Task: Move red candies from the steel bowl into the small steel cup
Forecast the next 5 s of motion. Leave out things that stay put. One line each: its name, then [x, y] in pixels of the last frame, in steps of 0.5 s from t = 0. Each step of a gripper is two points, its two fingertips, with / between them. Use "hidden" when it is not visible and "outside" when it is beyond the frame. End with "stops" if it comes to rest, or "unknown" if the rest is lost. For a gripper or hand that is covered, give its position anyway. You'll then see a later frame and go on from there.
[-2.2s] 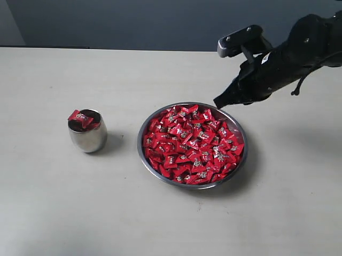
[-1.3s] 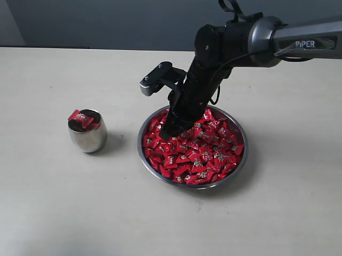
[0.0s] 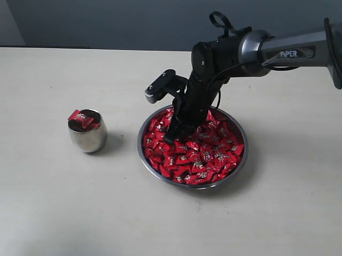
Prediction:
red wrapped candy: hidden [174, 125] hidden hidden hidden hidden hidden hidden hidden [95, 115] [95, 115]
robot's right gripper: [179, 139]/[183, 134] [178, 131]/[182, 125] [155, 82]/[162, 78] [99, 76]/[106, 73] [86, 116]/[91, 111] [82, 116]/[86, 111] [84, 119]/[89, 114] [79, 126]/[89, 114] [74, 109]/[85, 96] [71, 91]/[82, 78] [94, 71]/[98, 67]

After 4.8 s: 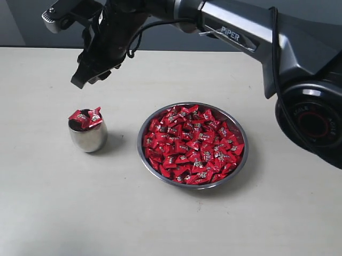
robot's right gripper: [88, 81]/[99, 68] [101, 58]/[101, 58] [118, 24]/[118, 24] [135, 29]/[135, 29] [235, 81]/[235, 81] [221, 112]/[221, 112] [220, 122]/[220, 122] [211, 130]/[211, 130] [204, 127]/[219, 129] [203, 135]/[217, 137] [202, 135]/[217, 137]

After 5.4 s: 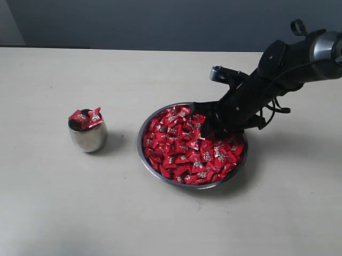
red wrapped candy: [206, 137] [200, 119] [194, 102] [171, 97] [135, 100] [100, 104] [85, 109] [83, 116] [82, 118] [82, 120] [82, 123]
robot's right gripper: [202, 135]/[216, 137] [208, 135]/[208, 135] [201, 106]/[202, 106] [182, 57]/[182, 57] [118, 64]/[119, 64] [86, 87]/[86, 87] [77, 114]/[77, 114] [77, 113]/[77, 113] [78, 111]/[78, 111] [83, 120]/[83, 120] [82, 120]/[82, 120]

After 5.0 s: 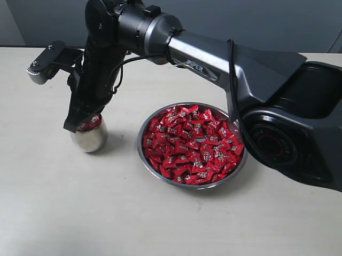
red wrapped candy: [82, 123] [81, 120] [81, 117] [80, 114] stops
robot's right gripper: [82, 120]/[82, 120] [78, 125]/[83, 117] [75, 122]/[82, 110] [85, 61]/[85, 61] [97, 56]/[97, 56] [150, 57]/[150, 57] [239, 61]/[239, 61] [257, 83]/[257, 83] [268, 75]/[268, 75] outside outside

